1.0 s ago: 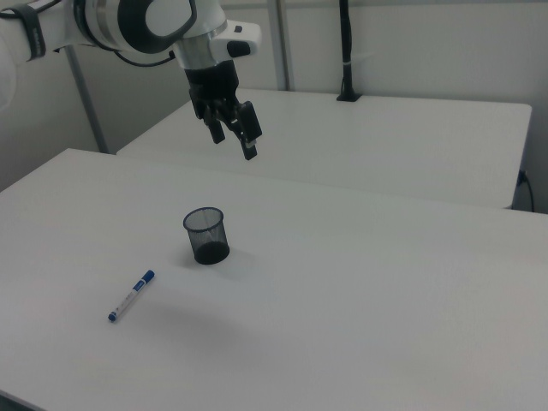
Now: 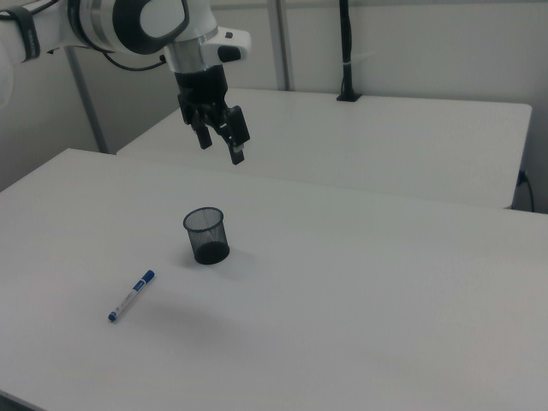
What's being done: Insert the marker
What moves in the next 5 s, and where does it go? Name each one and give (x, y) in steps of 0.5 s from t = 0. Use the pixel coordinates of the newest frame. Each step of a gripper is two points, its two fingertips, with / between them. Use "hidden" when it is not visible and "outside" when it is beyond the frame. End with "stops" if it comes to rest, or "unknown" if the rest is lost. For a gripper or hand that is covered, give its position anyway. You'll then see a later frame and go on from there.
blue and white marker: (132, 295) (132, 295) (132, 295) (132, 295) (132, 295) (132, 295) (132, 295) (131, 295) (130, 295) (134, 266) (152, 231)
gripper: (238, 162)/(209, 148) (227, 167)/(197, 154) (195, 198)/(163, 189) (174, 222)/(136, 215) (169, 244)/(132, 237) (163, 279)/(136, 273) (157, 286)/(133, 280) (152, 285)/(139, 282) (150, 284)/(142, 283) (149, 255)/(141, 253) (170, 213)/(162, 212)

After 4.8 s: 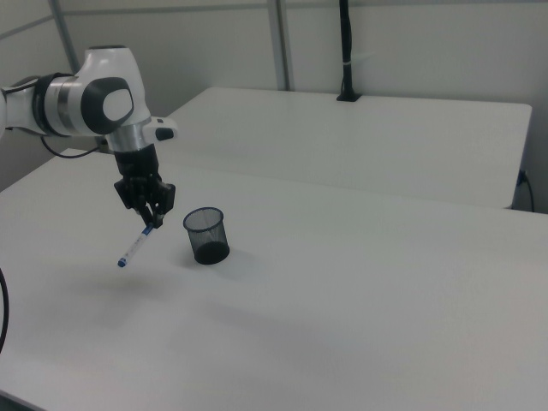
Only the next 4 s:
blue and white marker: (139, 242) (175, 213) (205, 191) (210, 201) (211, 212) (209, 226) stops
gripper: (160, 228)/(151, 227) (190, 189)/(182, 187) (226, 169)/(219, 166) (233, 174)/(227, 171) (228, 198)/(221, 195) (231, 209)/(211, 200) (206, 212)/(184, 204) (193, 183)/(155, 175) (208, 176)/(171, 166)

